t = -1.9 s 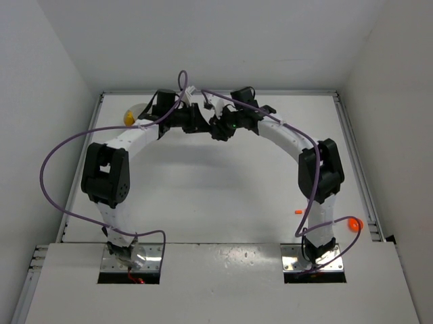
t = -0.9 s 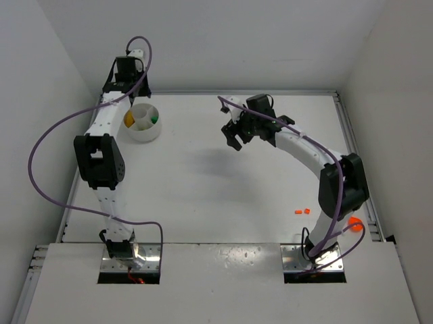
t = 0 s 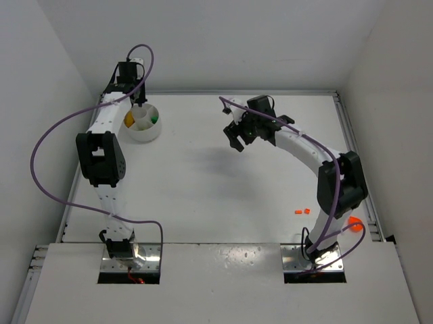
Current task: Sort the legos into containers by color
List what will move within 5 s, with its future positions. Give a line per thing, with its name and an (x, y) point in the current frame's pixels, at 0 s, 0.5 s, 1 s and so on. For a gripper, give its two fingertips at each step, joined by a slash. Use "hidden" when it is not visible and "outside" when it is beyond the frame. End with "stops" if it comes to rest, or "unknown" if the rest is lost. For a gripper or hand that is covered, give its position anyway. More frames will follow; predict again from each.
white round divided container: (143, 122) (143, 123) (144, 124) (154, 124) (162, 126) (176, 132) (182, 136) (177, 132) stops
dark blue lego brick: hidden hidden hidden hidden (175, 123) (187, 131) (192, 137) (188, 135) (188, 135) hidden (188, 135)
robot's left gripper: (138, 99)/(141, 99) (144, 104)/(147, 104) (154, 110)/(157, 110) (166, 118)/(168, 119) (172, 121)/(174, 122) (187, 133)/(189, 134) (190, 135)/(192, 136) (184, 118)/(194, 125) (185, 107)/(192, 112) (182, 125)/(199, 139) (192, 102)/(208, 117)
robot's right gripper: (232, 144)/(243, 131) (233, 148)/(244, 135) (233, 148)/(244, 136) (233, 148)/(244, 136) (233, 150)/(244, 137) (233, 150)/(244, 138) (234, 149)/(245, 137) (236, 150)/(247, 137) (261, 149)/(271, 142) (310, 184)/(319, 176) (340, 202)/(356, 196)

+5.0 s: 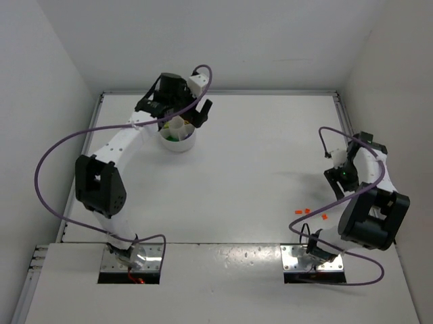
round orange lego piece: hidden hidden hidden (355, 224) (355, 224) (354, 225) (336, 202) (296, 147) (239, 116) (201, 113) (184, 117)
robot's left gripper: (190, 104)/(207, 119) (205, 102)/(220, 116) (213, 106)/(228, 121) (215, 108)/(230, 124) (219, 111)/(233, 128) (218, 112)/(232, 128) (210, 116)/(227, 130) (191, 106)/(211, 116) (146, 97)/(170, 99) (112, 110)/(137, 105) (116, 118)/(140, 113)
robot's right gripper: (339, 201)/(355, 195) (349, 212)/(361, 208) (362, 210)/(368, 204) (358, 216)/(361, 212) (355, 222)/(356, 218) (353, 224)/(354, 223) (346, 207)/(346, 207) (308, 143)/(308, 143) (243, 111)/(243, 111) (202, 109)/(202, 109) (184, 111)/(185, 111)

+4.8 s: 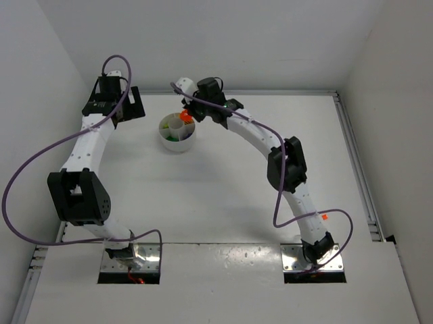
round orange lego piece: (185, 116) (180, 120) (177, 126) hidden hidden (177, 126) stops
robot's left gripper: (116, 118)/(140, 112) (114, 118)/(138, 113) (115, 118)/(138, 112) (126, 116)/(149, 114) (215, 139)/(224, 157) (257, 168)/(260, 180) (275, 184)/(276, 194) (276, 191)/(278, 200) (285, 215)/(287, 225) (302, 208)/(304, 215) (302, 211)/(303, 216)
robot's right gripper: (189, 112)/(189, 112) (179, 110)/(179, 109) (178, 113)/(181, 108) (215, 111)/(220, 106) (308, 151)/(318, 146) (335, 188)/(344, 186) (332, 191)/(341, 190) (329, 190)/(338, 190) (338, 190)/(346, 193) (342, 185)/(350, 189) (344, 187)/(350, 191)

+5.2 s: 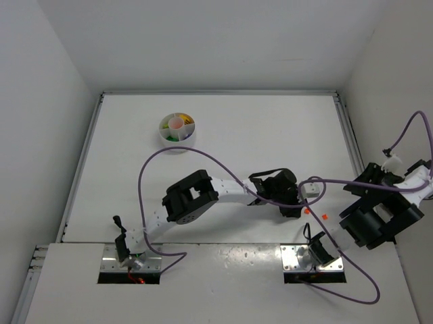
robot's left gripper: (299, 213)/(300, 217) (297, 209)/(299, 216) (297, 208)/(299, 215) (298, 214)/(299, 216) (276, 202)/(276, 203) (252, 184)/(253, 185) (242, 162)/(243, 163) (234, 146)/(235, 146) (231, 139)/(233, 139) stops
robot's right gripper: (344, 188)/(351, 192) (345, 189)/(351, 192) (346, 190)/(353, 193) (344, 191)/(351, 194) (333, 192)/(341, 194) (323, 184)/(331, 184) (317, 204)/(324, 197) (312, 211)/(317, 200) (307, 213)/(312, 199) (304, 215)/(307, 207) (305, 210)/(306, 208)

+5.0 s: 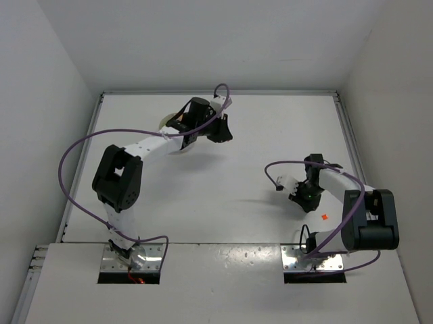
robot's left gripper: (230, 136)/(232, 137) (217, 108)/(218, 109) (183, 110)/(184, 110) (177, 119)/(179, 119) (177, 118)/(178, 118) (171, 115)/(178, 116) (172, 114)/(178, 114) (172, 120)/(174, 120) (174, 116)/(176, 116) (176, 118)/(178, 118) (173, 120)/(185, 120)
robot's right gripper: (305, 210)/(306, 208) (288, 169)/(289, 168) (255, 134)/(256, 132) (239, 113)/(240, 112) (226, 111)/(227, 109) (213, 103)/(214, 102) (202, 102)/(203, 101) (202, 101)/(203, 100) (202, 101)/(203, 100) (202, 102)/(204, 101) (200, 110)/(202, 109)

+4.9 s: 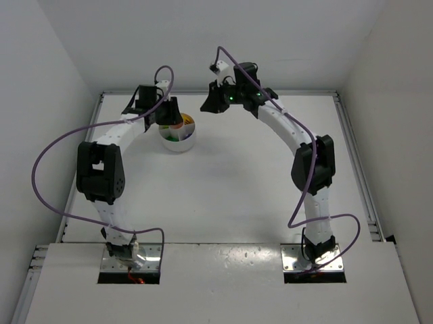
robot's left gripper: (174, 120)/(183, 120) (173, 119)/(185, 118) (144, 108)/(158, 104) (141, 114)/(154, 109) (141, 114)/(155, 109) (141, 114)/(155, 110) (145, 118)/(159, 116) (174, 135)/(184, 139) (179, 144)/(189, 150) (186, 150)/(195, 158) (175, 136)/(185, 140)
robot's right gripper: (202, 108)/(203, 107) (194, 125)/(195, 124) (181, 120)/(182, 119) (176, 122)/(177, 121) (174, 119)/(179, 116) (173, 122)/(179, 118) (178, 117)/(184, 113) (224, 98)/(233, 93) (262, 132)/(270, 128) (314, 190)/(321, 187) (322, 202)/(329, 199)

